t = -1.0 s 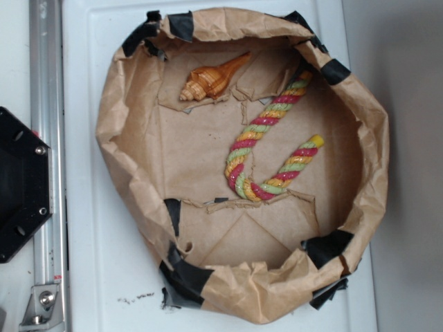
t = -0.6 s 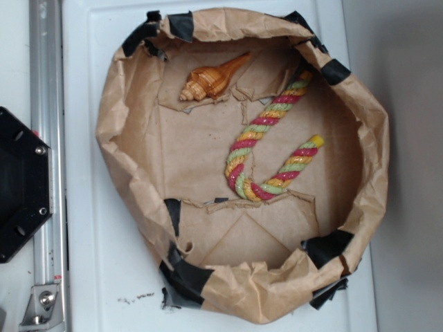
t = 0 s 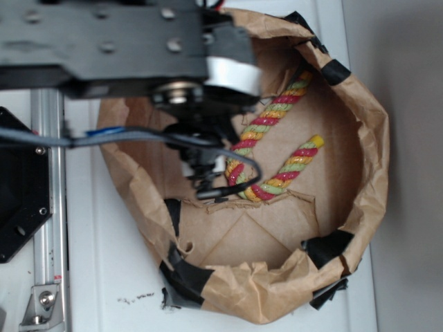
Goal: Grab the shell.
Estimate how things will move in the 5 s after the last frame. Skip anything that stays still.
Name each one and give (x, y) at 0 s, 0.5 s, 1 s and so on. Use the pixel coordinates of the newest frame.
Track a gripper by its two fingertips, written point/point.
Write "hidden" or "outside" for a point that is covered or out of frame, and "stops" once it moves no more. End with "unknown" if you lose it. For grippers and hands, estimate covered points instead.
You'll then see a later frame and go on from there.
orange spiral shell: hidden hidden hidden hidden (217, 77) (217, 77) (217, 77) (196, 79) (181, 93) (179, 91) (178, 88)
black robot gripper: (206, 173)/(206, 107) (223, 175)/(224, 112) (208, 154)/(214, 92) (193, 132)/(204, 73) (181, 123)/(196, 64) (174, 135)/(189, 73) (201, 145)/(209, 80) (226, 137)/(232, 72) (220, 129)/(234, 68) (213, 135)/(226, 72) (207, 141)/(218, 76)

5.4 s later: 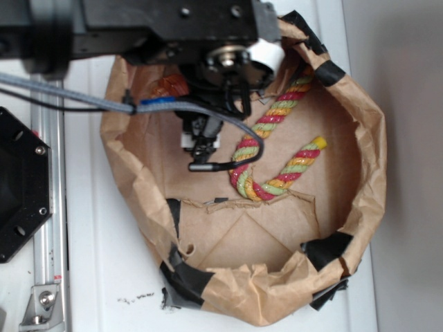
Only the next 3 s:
orange spiral shell: (177, 86) hidden hidden hidden (190, 86) (187, 87) (202, 107)
black robot gripper: (201, 145)/(212, 79) (191, 140)/(202, 75) (181, 136)/(192, 71) (189, 130)/(201, 67) (197, 123)/(208, 66) (196, 116)/(205, 73) (217, 133)/(224, 91)

